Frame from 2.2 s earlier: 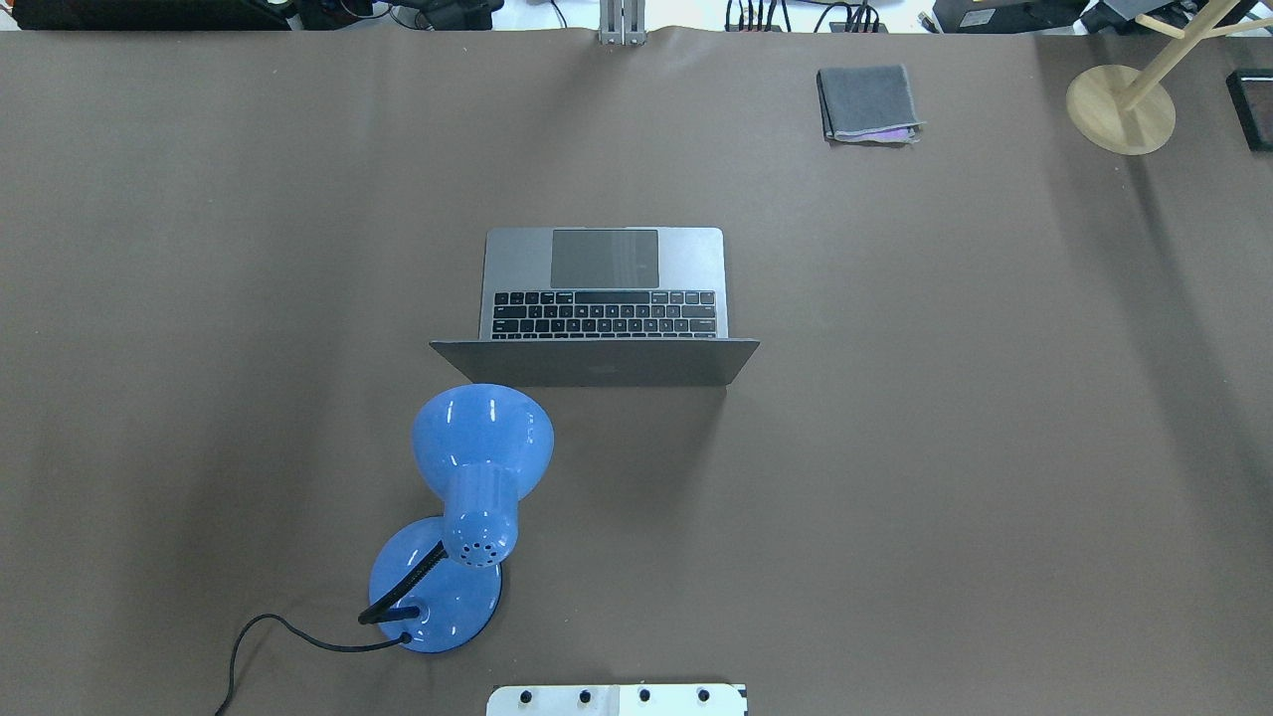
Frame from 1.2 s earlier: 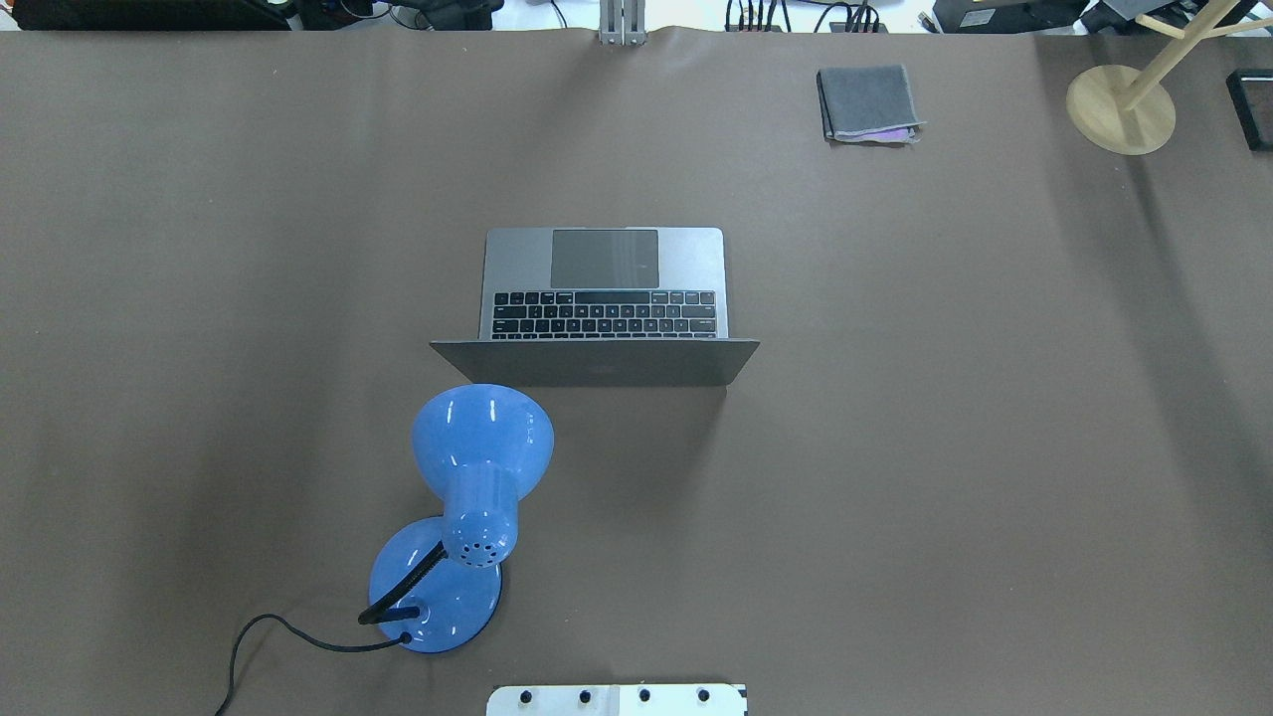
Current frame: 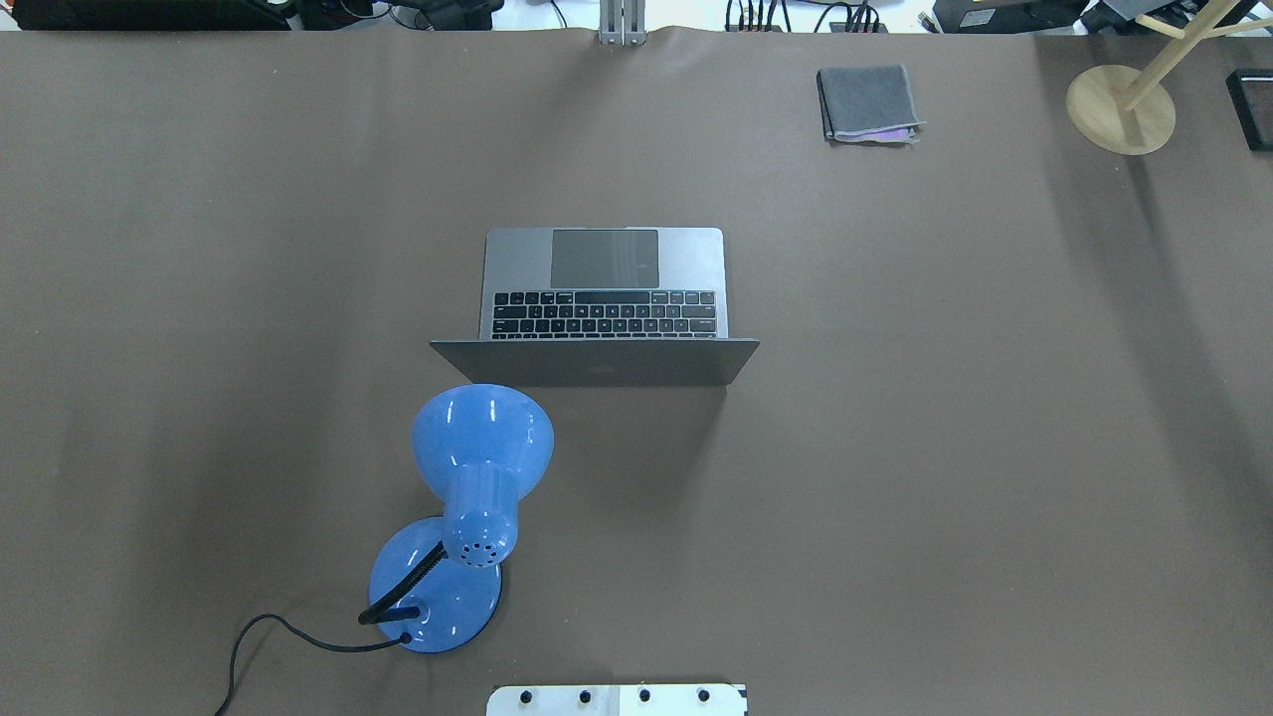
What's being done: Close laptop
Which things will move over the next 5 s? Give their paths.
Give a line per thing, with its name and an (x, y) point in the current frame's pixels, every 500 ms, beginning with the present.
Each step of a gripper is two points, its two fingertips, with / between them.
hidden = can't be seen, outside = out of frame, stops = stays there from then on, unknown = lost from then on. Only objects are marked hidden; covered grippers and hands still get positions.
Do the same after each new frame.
robot's left gripper: outside outside outside (133, 144)/(205, 121) (289, 245)/(348, 220) (407, 333)/(415, 330) (429, 367)/(429, 367) (446, 393)/(446, 393) (457, 407)/(457, 407) (469, 403)/(469, 403) (482, 389)/(482, 389)
robot's right gripper: outside outside (1181, 143)/(1251, 144) (988, 170)/(1062, 186) (879, 249)/(956, 272) (845, 349)/(918, 365) (844, 410)/(860, 412) (804, 453)/(804, 453) (771, 440)/(771, 440) (745, 379)/(745, 379) (731, 357)/(731, 357)

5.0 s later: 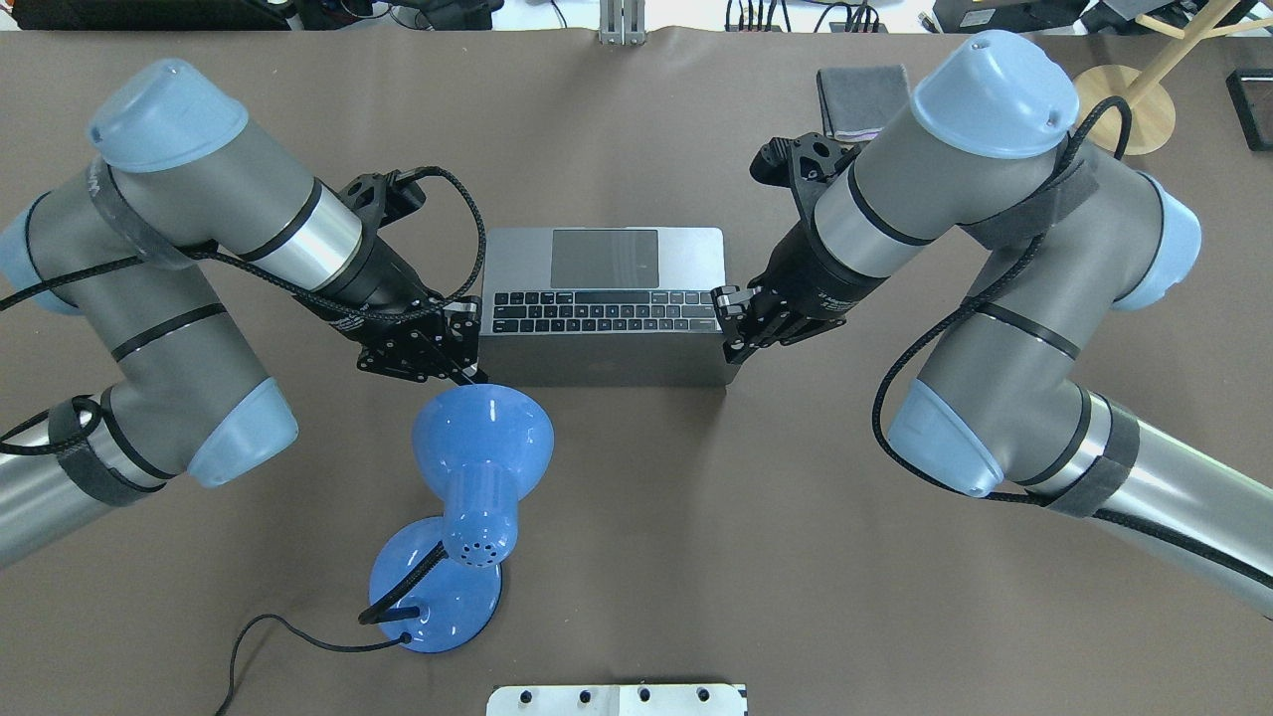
robot's left gripper: (483, 388)/(483, 388) (491, 364)/(491, 364) (504, 322)/(504, 322) (511, 299)/(511, 299) (523, 272)/(523, 272) (530, 259)/(530, 259) (532, 264)/(532, 264) (529, 238)/(530, 238) (409, 174)/(438, 162) (116, 100)/(186, 77) outside
robot's right gripper: (729, 355)/(729, 355) (711, 321)/(711, 321) (708, 273)/(708, 273) (689, 250)/(689, 250) (680, 237)/(680, 237) (681, 233)/(681, 233) (679, 241)/(679, 241) (683, 206)/(683, 206) (765, 139)/(786, 146) (926, 109)/(997, 122) (1232, 166)/outside

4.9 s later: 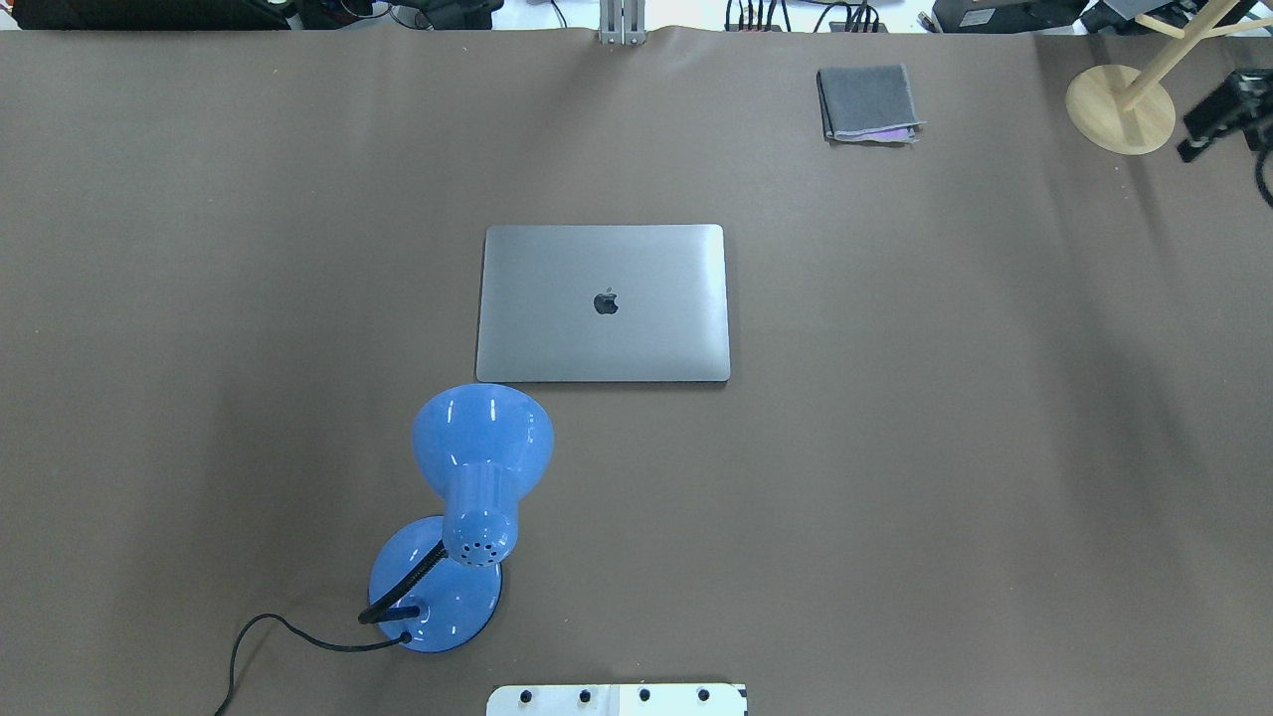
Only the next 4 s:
robot's right gripper: (1176, 153)/(1256, 140) outside outside outside outside stops

